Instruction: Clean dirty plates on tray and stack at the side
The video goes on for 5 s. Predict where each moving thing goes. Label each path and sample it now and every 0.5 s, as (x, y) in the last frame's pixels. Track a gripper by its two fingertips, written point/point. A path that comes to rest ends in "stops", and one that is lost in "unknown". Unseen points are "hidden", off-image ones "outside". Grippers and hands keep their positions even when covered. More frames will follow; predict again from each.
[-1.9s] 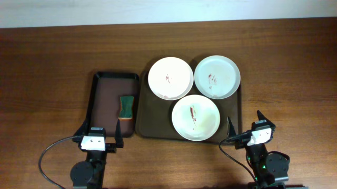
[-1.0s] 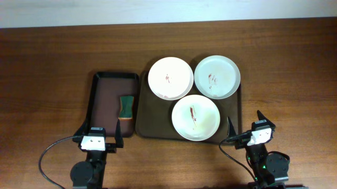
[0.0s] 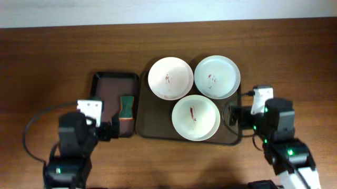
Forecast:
green and orange sponge: (126, 107) (126, 107) (126, 107) (126, 107) (125, 107) (123, 101) (118, 86) (113, 70) (113, 70) (123, 100) (141, 103)
robot's left gripper: (88, 112)/(117, 115) (100, 95)/(125, 99) (122, 104)/(134, 106) (123, 106)/(131, 107) (126, 108)/(126, 108) (125, 106)/(125, 106) (121, 85)/(121, 85) (112, 72)/(112, 72) (112, 72)/(112, 72) (122, 99)/(122, 99) (139, 92)/(139, 92)
robot's right gripper: (230, 105)/(256, 103) (222, 101)/(248, 98) (222, 101)/(248, 98) (222, 101)/(248, 98) (222, 109)/(234, 108) (217, 117)/(220, 117) (216, 117)/(216, 117) stops

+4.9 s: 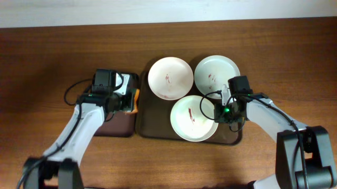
green and orange sponge: (131, 101) (178, 111) (195, 115) (179, 111) (142, 104) (123, 105) stops
cream white plate: (194, 118) (194, 118) (194, 117) (194, 117) (194, 117) (194, 117) (194, 117) (194, 117) (194, 117) (194, 117) (199, 111)
robot's left gripper: (131, 101)/(131, 101) (191, 103)/(191, 103) (198, 118)/(198, 118) (183, 112)/(183, 112) (133, 100)/(133, 100) (121, 107)/(126, 108) (122, 103)/(127, 104) (119, 112)/(128, 113) (115, 98)/(131, 100) (126, 99)/(126, 99) (112, 101)/(136, 102)
robot's right gripper: (216, 117)/(216, 117) (216, 117)/(216, 117) (216, 117)/(216, 117) (215, 117)/(216, 117) (215, 117)/(216, 117) (215, 117)/(216, 117) (215, 118)/(216, 118) (215, 118)/(216, 118) (215, 118)/(216, 118) (215, 118)/(216, 118) (224, 107)/(224, 107)

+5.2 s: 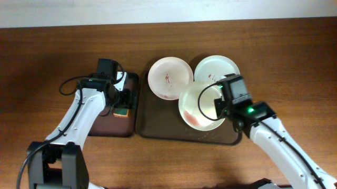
cream white plate: (202, 106) (191, 98) (201, 93) (271, 91) (268, 97) stops
pale pink plate: (171, 78) (171, 78) (171, 78) (171, 78) (171, 78) (171, 78) (169, 95) (172, 110) (175, 112) stops
robot's left gripper: (112, 101)/(136, 102) (112, 101)/(136, 102) (112, 101)/(136, 102) (112, 101)/(136, 102) (112, 101)/(136, 102) (112, 101)/(136, 102) (112, 101)/(136, 102) (112, 101)/(135, 102) (117, 102)/(133, 102) (122, 104)/(128, 105) (123, 98)/(123, 98)
robot's right gripper: (226, 101)/(226, 101) (209, 93)/(209, 93) (222, 90)/(222, 90) (290, 106)/(290, 106) (266, 94)/(271, 100) (194, 91)/(204, 91) (187, 91)/(189, 91) (193, 111)/(193, 111) (197, 113)/(197, 113) stops

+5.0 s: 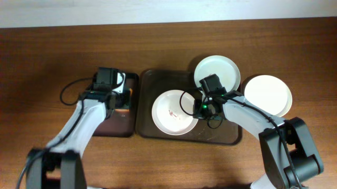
green and orange sponge: (123, 100) (114, 76) (110, 69) (106, 65) (105, 65) (108, 77) (120, 106) (171, 98) (176, 109) (162, 104) (127, 106)
robot's left gripper: (123, 98)/(123, 98) (112, 78)/(112, 78) (106, 69)/(106, 69) (105, 68)/(105, 68) (103, 68)/(103, 68) (105, 79)/(105, 79) (119, 103)/(119, 103) (171, 97)/(171, 97) (183, 111)/(183, 111) (163, 102)/(163, 102) (119, 103)/(119, 103)

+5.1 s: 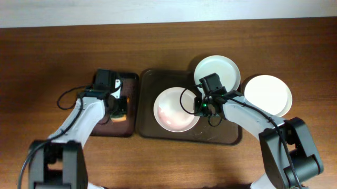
pale pink plate: (177, 110) (180, 107) (188, 100) (186, 89) (220, 86) (264, 86) (268, 96) stops
pale blue plate: (217, 77) (217, 77) (217, 77) (217, 77) (217, 77) (217, 77) (217, 77) (217, 77) (214, 79) (208, 82) (195, 94)
robot's left gripper: (120, 107)/(120, 107) (121, 110)/(121, 110) (113, 110)/(129, 110) (112, 110)/(129, 110) (112, 110)/(129, 110) (117, 110)/(125, 110) stops
robot's right gripper: (199, 109)/(199, 109) (199, 109)/(199, 109) (209, 91)/(209, 91) (201, 82)/(201, 82) (214, 81)/(214, 81) (283, 93)/(283, 93) (270, 87)/(277, 95) (231, 92)/(237, 94) (232, 85)/(234, 86) (233, 83)/(233, 83) (209, 99)/(209, 99)

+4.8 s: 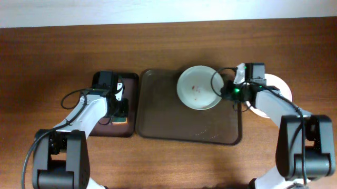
green and orange sponge: (120, 113) (120, 113) (120, 113) (118, 100) (115, 84) (112, 77) (107, 71) (106, 69) (121, 78) (145, 92) (170, 107)
pale blue plate: (200, 88) (187, 102) (187, 102) (187, 102) (187, 102) (187, 102) (187, 102) (187, 102) (185, 104) (182, 106) (180, 108)
robot's left gripper: (115, 111)/(126, 111) (115, 112)/(125, 112) (117, 111)/(125, 111) (121, 111)/(121, 111) (115, 87)/(115, 87) (106, 73)/(106, 73) (103, 71)/(103, 71) (103, 71)/(103, 71) (116, 90)/(116, 90) (143, 90)/(143, 90) (182, 108)/(182, 108)
robot's right gripper: (221, 90)/(221, 90) (209, 103)/(209, 103) (209, 103)/(209, 103) (209, 103)/(209, 103) (209, 103)/(209, 103) (209, 103)/(209, 103) (209, 103)/(209, 103) (209, 103)/(209, 103) (206, 104)/(206, 104) (204, 106)/(204, 106) (201, 108)/(201, 108)

